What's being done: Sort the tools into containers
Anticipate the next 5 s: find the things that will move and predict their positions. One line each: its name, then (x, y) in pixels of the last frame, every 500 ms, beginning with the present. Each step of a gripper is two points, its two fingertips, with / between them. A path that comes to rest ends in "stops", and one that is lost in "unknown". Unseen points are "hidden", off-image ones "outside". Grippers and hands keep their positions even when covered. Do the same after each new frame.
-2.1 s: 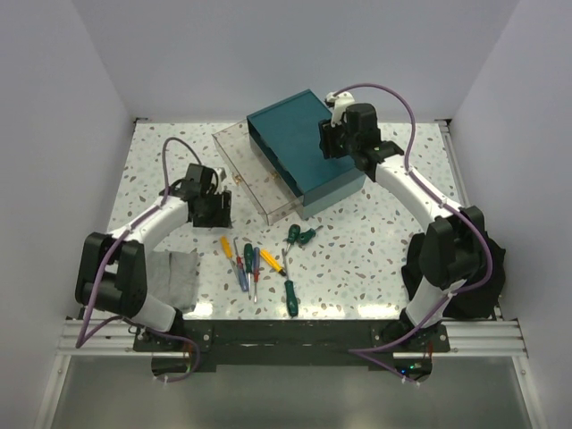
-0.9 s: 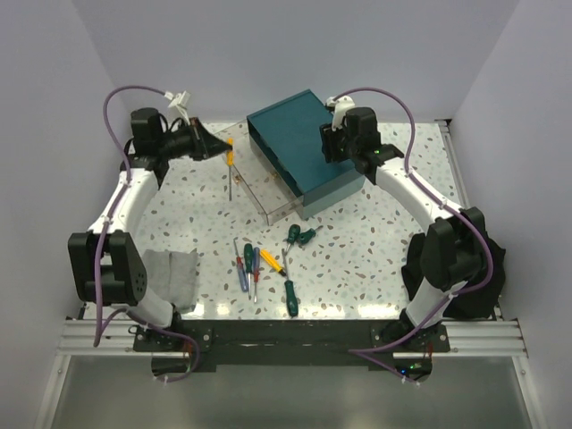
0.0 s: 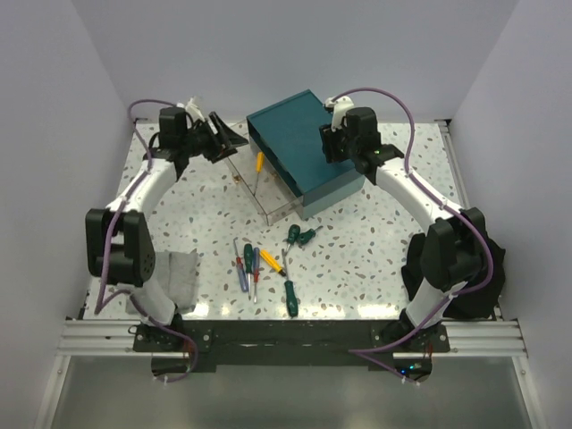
blue and red screwdriver: (240, 265) (240, 265) (240, 265) (240, 266) (234, 266) (227, 221) (231, 144) (263, 170) (269, 187) stops
medium green screwdriver: (248, 270) (248, 270) (248, 270) (248, 270) (248, 270) (248, 270) (248, 270) (248, 270) (248, 270) (247, 266) (239, 246)
robot's left gripper: (237, 150)/(247, 141) (223, 223)/(235, 219) (231, 254)/(242, 251) (235, 261)/(245, 259) (230, 267)/(238, 265) (214, 209)/(215, 208) (229, 129)/(229, 129) (248, 148)/(256, 143) (229, 231)/(239, 229) (235, 251)/(245, 249) (238, 249)/(248, 247)
robot's right gripper: (324, 149)/(336, 144) (324, 151)/(337, 146) (327, 155)/(340, 150) (329, 156)/(341, 151) (331, 156)/(343, 151) (331, 156)/(343, 150) (331, 156)/(343, 150) (332, 158)/(345, 152) (332, 159)/(345, 154) (332, 164)/(345, 159) (333, 169)/(346, 163)

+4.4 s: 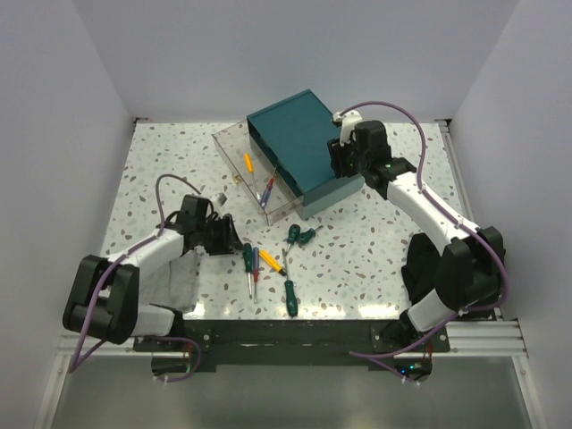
blue and red screwdriver: (269, 187) (269, 187) (269, 187) (269, 187) (270, 188) (278, 194) stops
medium green screwdriver: (248, 270) (240, 249) (232, 229) (232, 193) (254, 162) hidden hidden hidden hidden hidden hidden
blue and red screwdriver: (256, 273) (256, 273) (256, 273) (256, 273) (256, 273) (256, 273) (256, 273) (254, 273) (243, 266) (236, 238) (247, 171)
robot's left gripper: (233, 251)/(244, 249) (240, 249)/(251, 247) (233, 249)/(241, 247) (222, 163)/(227, 161) (245, 145)/(251, 141) (236, 167)/(248, 166) (232, 255)/(245, 254) (244, 265)/(256, 265) (248, 260)/(254, 259) (237, 233)/(238, 233) (245, 142)/(246, 142)
robot's right gripper: (332, 164)/(345, 159) (333, 170)/(345, 164) (333, 169)/(346, 163) (333, 167)/(346, 161) (335, 167)/(348, 161) (342, 168)/(355, 162) (341, 169)/(354, 164) (346, 172)/(359, 167) (357, 173)/(371, 168) (355, 166)/(369, 161) (355, 166)/(368, 162)

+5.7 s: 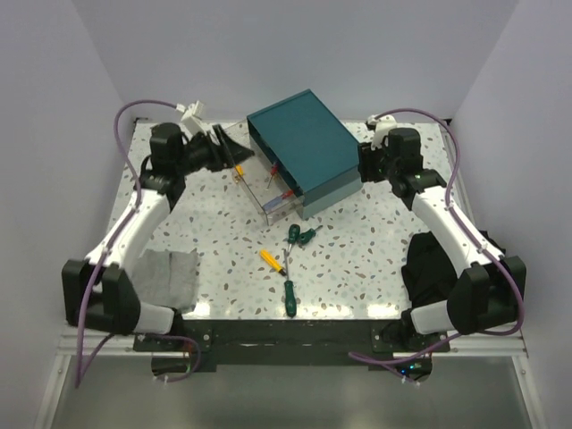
thick yellow tool with black tip: (273, 262) (273, 262) (273, 262) hidden hidden (257, 265) (241, 192) (248, 189) (256, 187) stops
large green screwdriver: (289, 285) (289, 285) (289, 285) (289, 285) (289, 285) (286, 290) (272, 288) stops
robot's left gripper: (241, 155)/(254, 152) (247, 232)/(259, 237) (193, 161)/(209, 164) (179, 173)/(195, 174) (179, 180)/(195, 180) (181, 181)/(196, 180) (185, 178)/(197, 175) (180, 176)/(192, 172) (181, 173)/(193, 168) (183, 181)/(194, 175) (182, 184)/(194, 179)
robot's right gripper: (359, 168)/(373, 163) (333, 188)/(343, 178) (281, 272)/(285, 255) (268, 272)/(275, 256) (269, 269)/(278, 256) (269, 272)/(269, 270) (243, 204)/(244, 202) (257, 178)/(268, 169) (276, 226)/(280, 207) (291, 291)/(287, 273) (290, 297)/(286, 283)

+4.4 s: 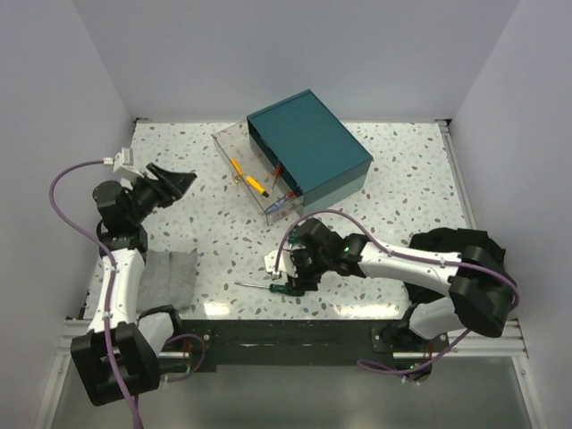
large green screwdriver: (272, 288) (270, 289) (260, 214) (253, 153) (258, 176) stops
robot's left gripper: (183, 180)/(194, 174) (182, 184)/(193, 179) (184, 186)/(195, 180) (181, 184)/(191, 177) (179, 182)/(189, 174) (179, 181)/(189, 174) (176, 184)/(186, 176) (174, 185)/(184, 177) stops
robot's right gripper: (292, 289)/(288, 271) (290, 298)/(286, 282) (264, 251)/(264, 242) (261, 173)/(268, 167) (263, 173)/(274, 161) (312, 252)/(307, 234) (306, 251)/(299, 236) (314, 248)/(310, 239) (268, 177)/(271, 165) (251, 178)/(267, 163) (286, 205)/(293, 180)

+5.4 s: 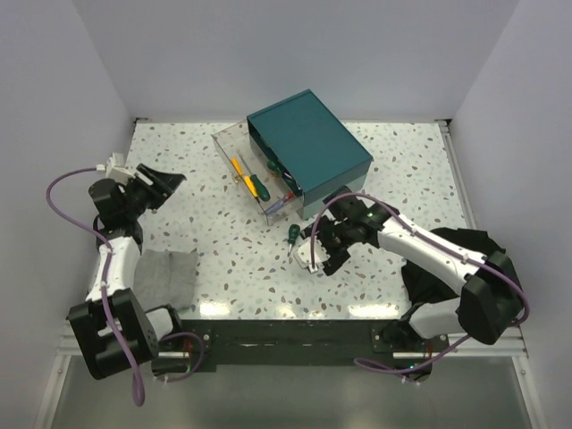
clear plastic drawer: (261, 172) (261, 172) (261, 172) (261, 172) (261, 172) (261, 172) (273, 167) (290, 164) stops
blue and red screwdriver: (283, 200) hidden hidden (283, 200) (283, 200) (283, 200) (294, 196) hidden hidden hidden hidden
thick yellow tool with black tip: (251, 188) (251, 188) (251, 188) (251, 188) (251, 188) (251, 188) (265, 182) (282, 170) hidden hidden hidden
stubby green screwdriver: (292, 238) hidden hidden hidden hidden (265, 173) (272, 171) hidden hidden hidden hidden
robot's left gripper: (173, 185)/(182, 175) (171, 186)/(181, 178) (170, 184)/(180, 176) (172, 187)/(180, 179) (205, 188)/(211, 185) (229, 189)/(229, 189) (266, 192)/(266, 192) (288, 179)/(288, 179) (277, 183)/(287, 192) (240, 160)/(261, 172) (221, 128)/(247, 139)
robot's right gripper: (323, 259)/(309, 237) (299, 251)/(278, 240) (308, 243)/(295, 239) (286, 238)/(282, 231) (249, 171)/(252, 164) (275, 119)/(276, 118) (312, 138)/(312, 138) (312, 150)/(312, 150) (310, 148)/(330, 136) (336, 144)/(367, 132) (355, 156)/(386, 145)

